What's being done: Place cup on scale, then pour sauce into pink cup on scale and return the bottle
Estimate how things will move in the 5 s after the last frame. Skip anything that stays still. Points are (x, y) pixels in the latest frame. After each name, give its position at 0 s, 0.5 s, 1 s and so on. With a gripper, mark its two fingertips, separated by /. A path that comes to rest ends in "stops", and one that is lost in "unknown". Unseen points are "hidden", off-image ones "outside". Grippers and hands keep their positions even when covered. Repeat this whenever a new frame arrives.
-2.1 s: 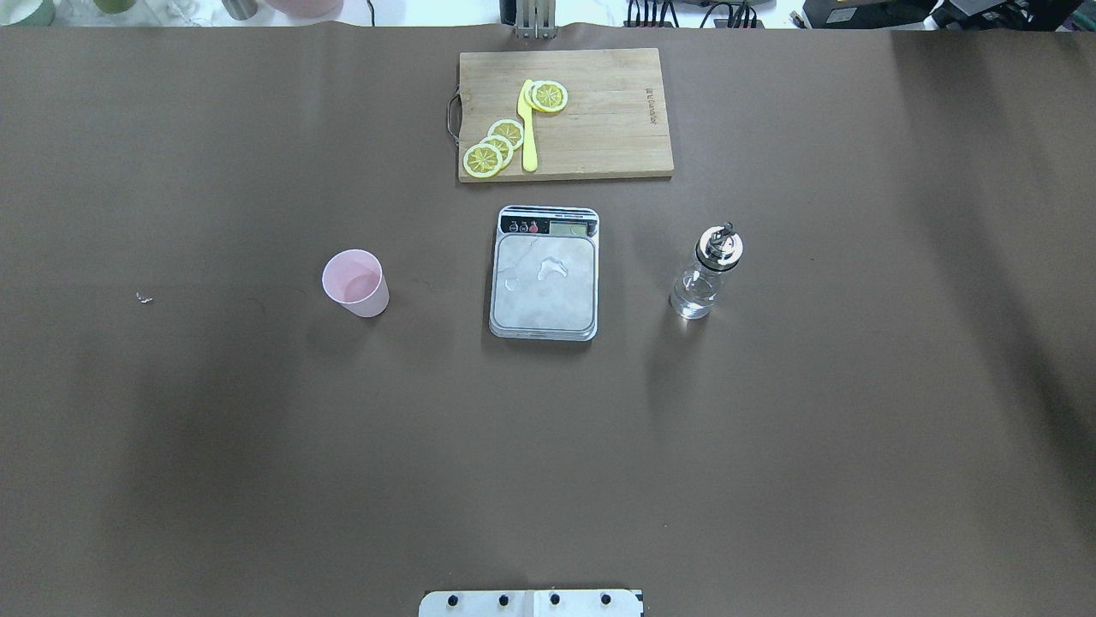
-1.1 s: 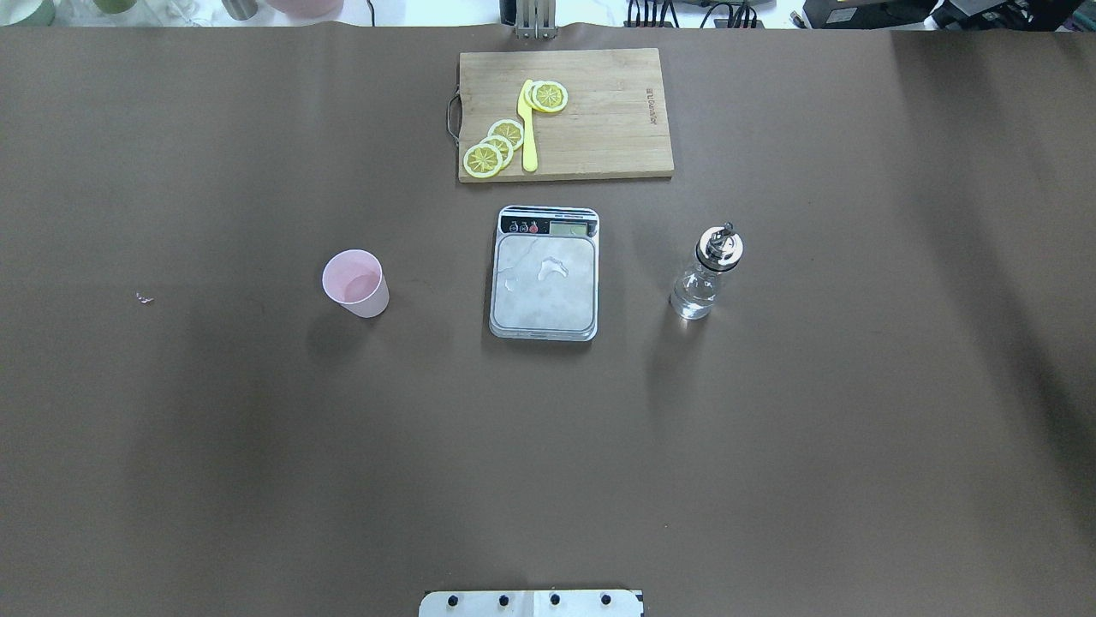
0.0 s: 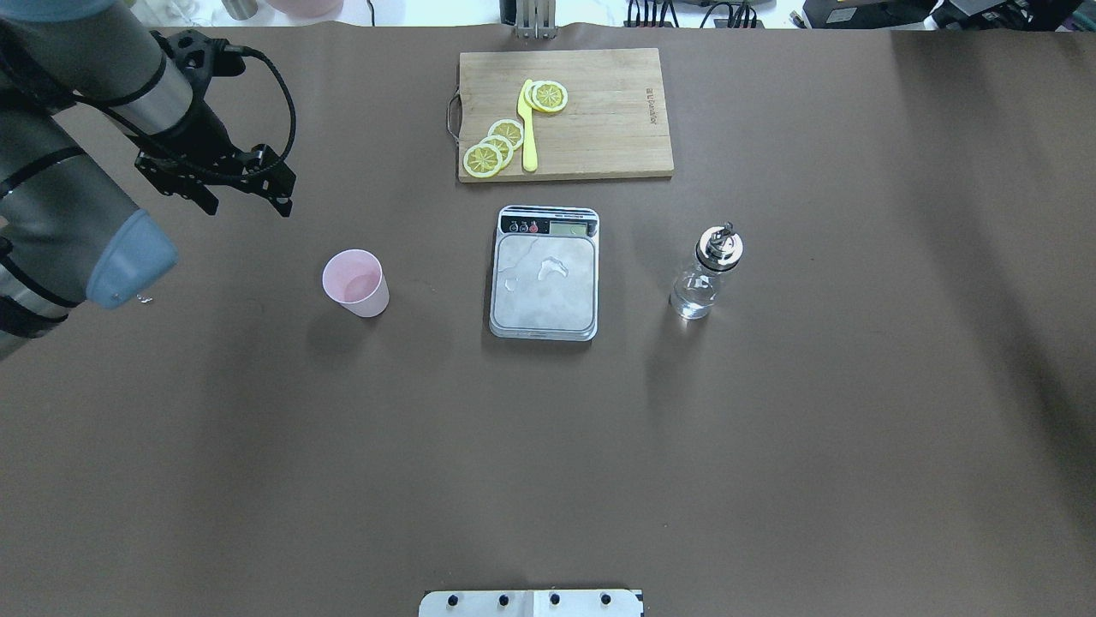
pink plastic cup: (354, 283) (354, 283) (354, 283) (354, 283) (354, 283) (354, 283) (358, 281) (372, 273) (405, 255) (476, 240) (539, 256)
robot's left gripper: (215, 206)/(283, 209) (268, 242)/(327, 243) (294, 257)/(339, 257) (306, 264)/(341, 265) (310, 274)/(344, 275) (317, 279)/(342, 280) (325, 279)/(339, 279) (343, 272)/(344, 272) (391, 249)/(392, 249) (453, 247)/(455, 246) (508, 258)/(510, 258)

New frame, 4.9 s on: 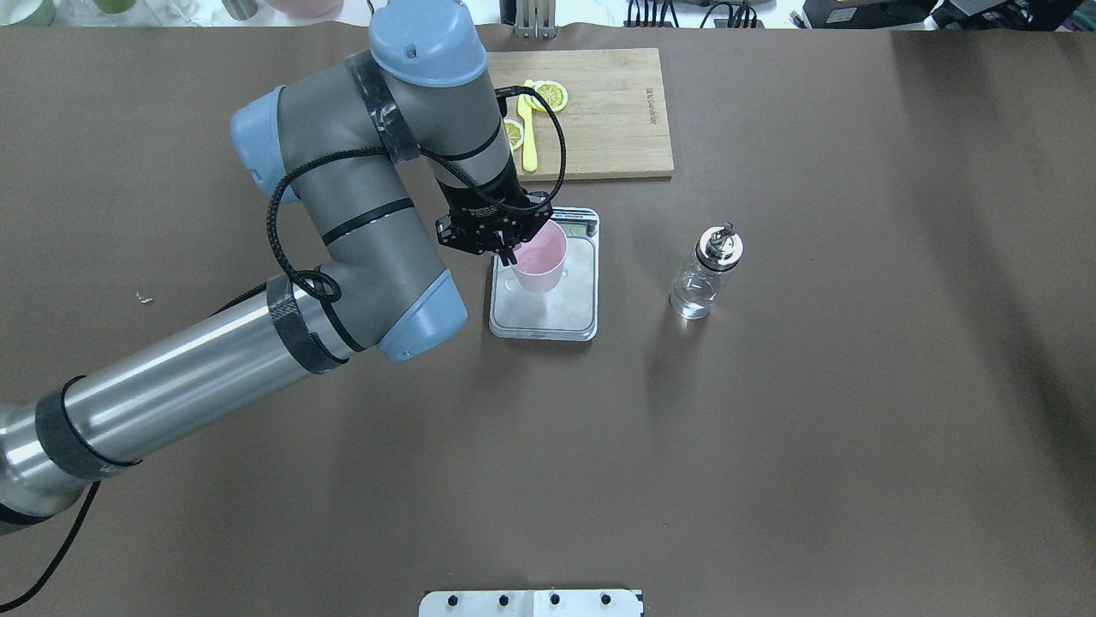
pink plastic cup: (538, 255) (545, 256) (552, 260) (558, 268) stops
robot's left gripper: (504, 257)/(506, 257) (513, 256)/(515, 255) (520, 264)/(522, 263) (528, 273)/(529, 273) (511, 257)/(545, 250) (428, 245)/(495, 233) (288, 202)/(356, 195) (156, 174)/(222, 173) (127, 168)/(193, 168) (117, 168)/(182, 170) (113, 168)/(179, 170)
robot's right gripper: outside outside outside outside outside outside outside (1048, 148)/outside (998, 140)/(1046, 110) (906, 137)/(959, 103) (835, 161)/(892, 127)

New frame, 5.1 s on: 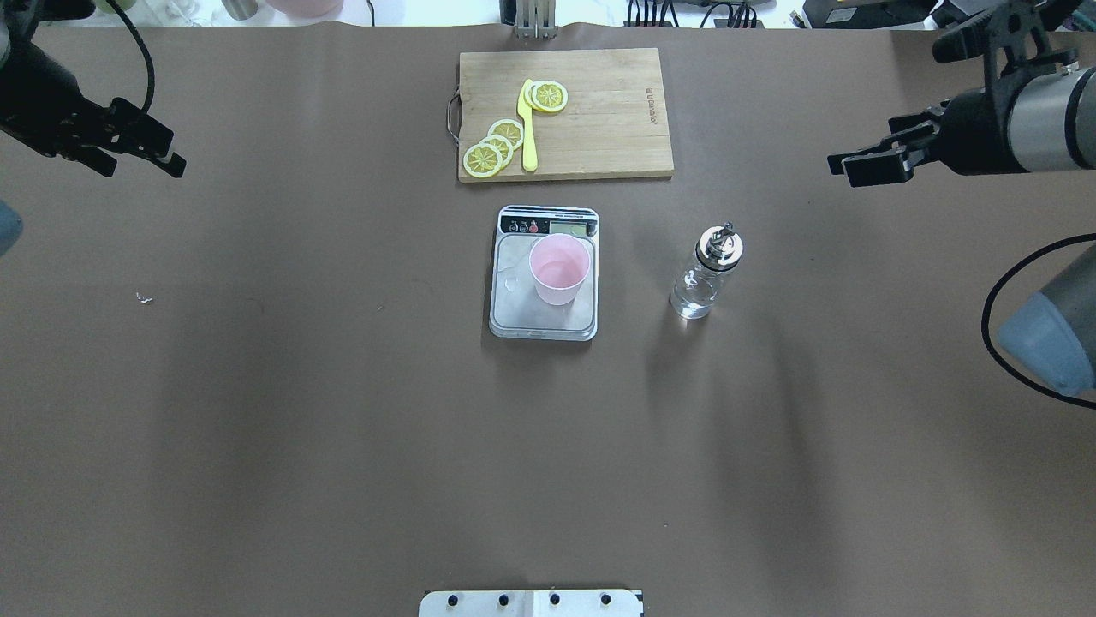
robot's right gripper: (832, 165)/(888, 131) (812, 213)/(868, 173) (793, 266)/(845, 223) (758, 306)/(808, 261) (741, 325)/(789, 281) (712, 335)/(762, 291) (697, 334)/(744, 291) (700, 316)/(749, 274) (698, 301)/(749, 262) (690, 306)/(741, 269) (674, 310)/(725, 274)

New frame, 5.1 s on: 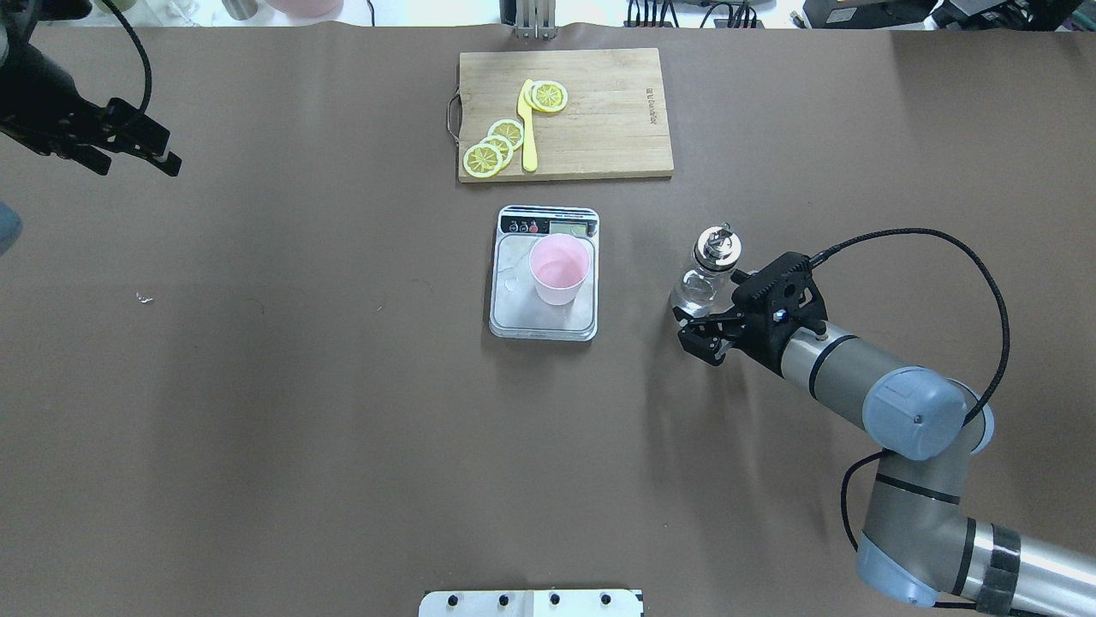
clear glass bottle with metal spout: (706, 274) (706, 274) (706, 274) (706, 274) (706, 274) (706, 274) (705, 273) (701, 269) (697, 263) (708, 250) (732, 221)
robot's left gripper: (107, 166)/(174, 169) (107, 167)/(174, 169) (108, 166)/(174, 169) (108, 166)/(174, 168) (108, 166)/(174, 168) (107, 166)/(174, 169) (107, 167)/(174, 169) (107, 166)/(174, 169) (107, 166)/(172, 170) (105, 165)/(171, 169) (63, 163)/(127, 176)
robot's right gripper: (674, 310)/(725, 274) (679, 300)/(729, 266) (678, 294)/(727, 261) (679, 295)/(724, 264) (667, 291)/(713, 260) (667, 293)/(712, 262) (666, 291)/(707, 262) (658, 282)/(695, 257) (662, 276)/(696, 253) (674, 257)/(710, 234) (704, 230)/(743, 204)

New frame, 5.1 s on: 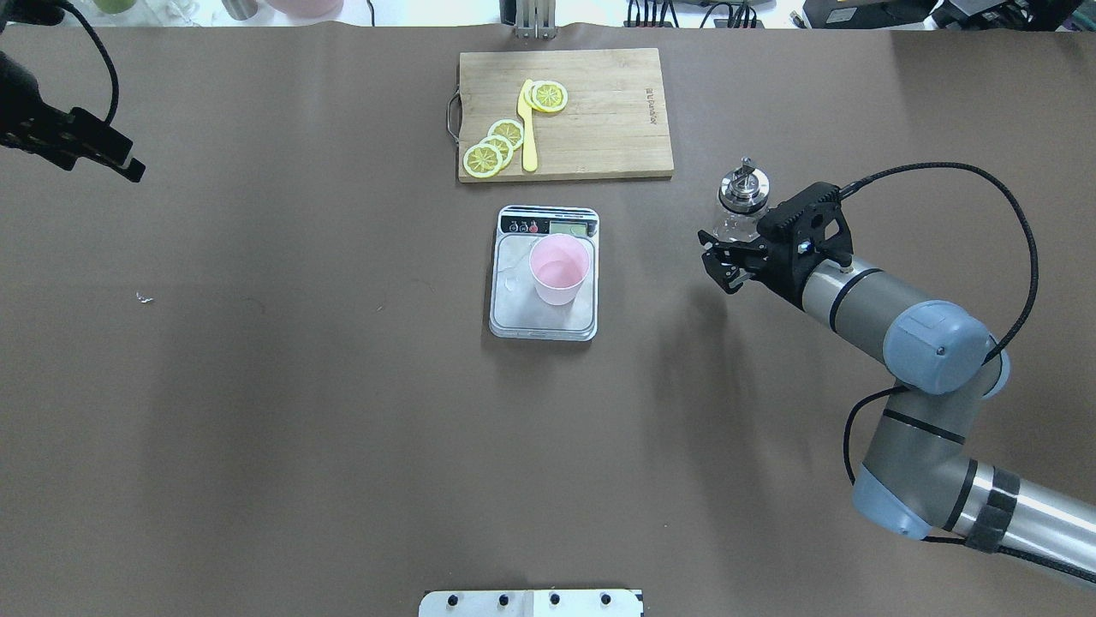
clear glass bottle with metal spout: (735, 218) (725, 207) (687, 216) (685, 211) (696, 200) (699, 193) (684, 199) (680, 205) stops
robot's left gripper: (57, 163)/(120, 177) outside/(48, 187) outside outside outside stops
robot's right gripper: (706, 229)/(744, 202) (695, 229)/(732, 196) (672, 241)/(704, 203) (694, 229)/(719, 186) (720, 211)/(744, 167) (704, 207)/(723, 163) (691, 213)/(709, 169) stops

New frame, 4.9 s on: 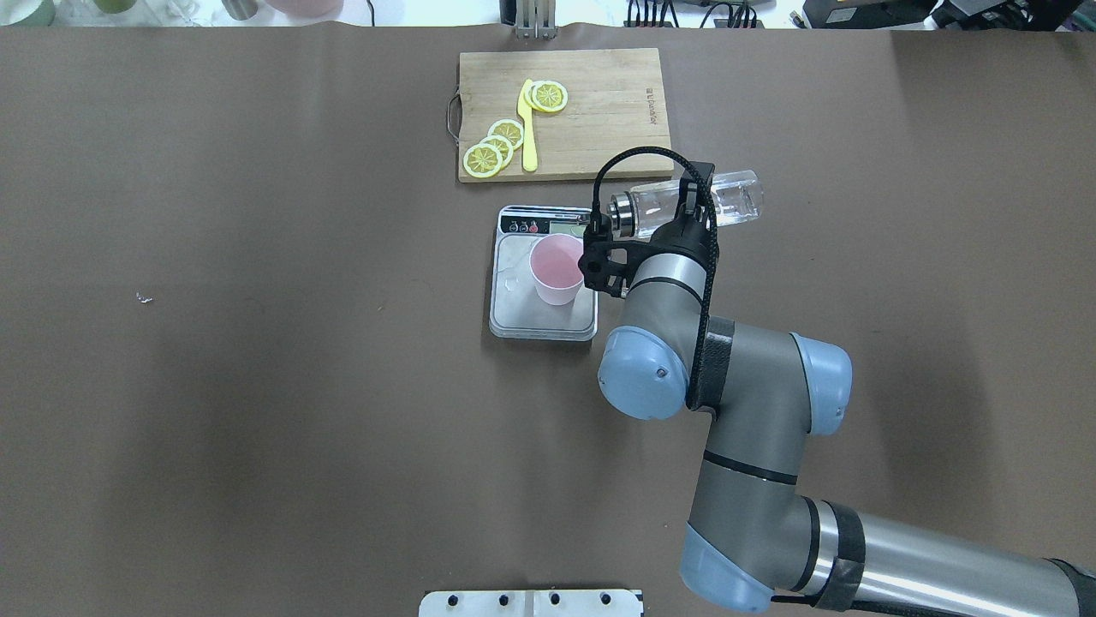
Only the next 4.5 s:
robot's right gripper: (698, 212)/(703, 168) (698, 214)/(703, 170) (701, 216)/(704, 173) (699, 220)/(700, 177) (691, 214)/(693, 170) (694, 200)/(699, 155) (694, 190)/(702, 143) (675, 208)/(695, 163) (660, 217)/(692, 178) (655, 219)/(697, 188)

